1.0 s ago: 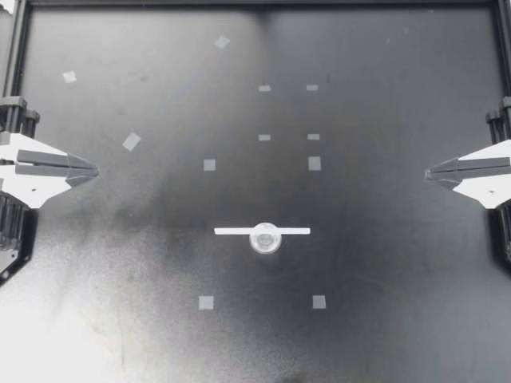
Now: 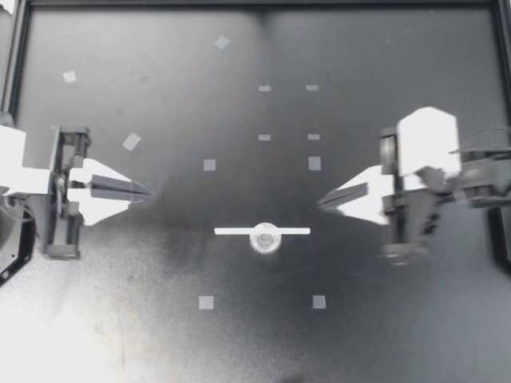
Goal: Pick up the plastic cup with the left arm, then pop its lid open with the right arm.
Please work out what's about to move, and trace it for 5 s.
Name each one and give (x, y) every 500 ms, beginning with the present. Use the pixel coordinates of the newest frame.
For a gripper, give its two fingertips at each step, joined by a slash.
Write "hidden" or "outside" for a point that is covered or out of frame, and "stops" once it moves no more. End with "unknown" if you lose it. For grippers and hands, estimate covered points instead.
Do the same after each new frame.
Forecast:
translucent plastic cup: (265, 239) (265, 239) (265, 239) (265, 239) (265, 239) (266, 239) (269, 239) (270, 239) (268, 237) (248, 212) (233, 205)
clear plastic lid: (265, 238) (265, 238) (265, 238) (265, 238) (265, 238) (268, 238) (274, 239) (277, 238) (275, 237) (252, 211) (234, 203)
robot's left gripper: (143, 185)/(143, 200) (175, 182)/(174, 227) (218, 207)/(217, 248) (231, 212)/(231, 253) (243, 213)/(243, 254) (254, 215)/(254, 255) (257, 215)/(257, 255) (263, 216)/(263, 256) (263, 227)/(264, 245) (243, 203)/(243, 224) (228, 192)/(228, 214)
robot's right gripper: (329, 199)/(329, 199) (284, 212)/(284, 212) (279, 220)/(279, 220) (274, 230)/(274, 230) (278, 233)/(278, 233) (280, 233)/(280, 233) (286, 235)/(286, 235) (284, 235)/(284, 235) (288, 235)/(288, 234) (297, 228)/(303, 196) (286, 219)/(270, 203)

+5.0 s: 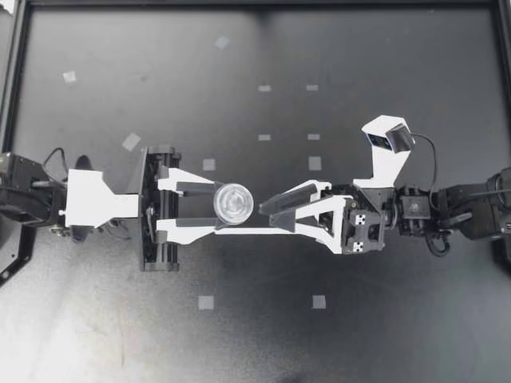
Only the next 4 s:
clear plastic lid: (234, 203) (235, 204) (212, 208) (189, 211) (180, 212) stops
robot's left gripper: (228, 192)/(228, 214) (232, 194)/(232, 216) (234, 197)/(233, 218) stops
robot's right gripper: (286, 219)/(270, 203) (288, 224)/(265, 204) (303, 224)/(292, 167) (309, 229)/(300, 170) stops

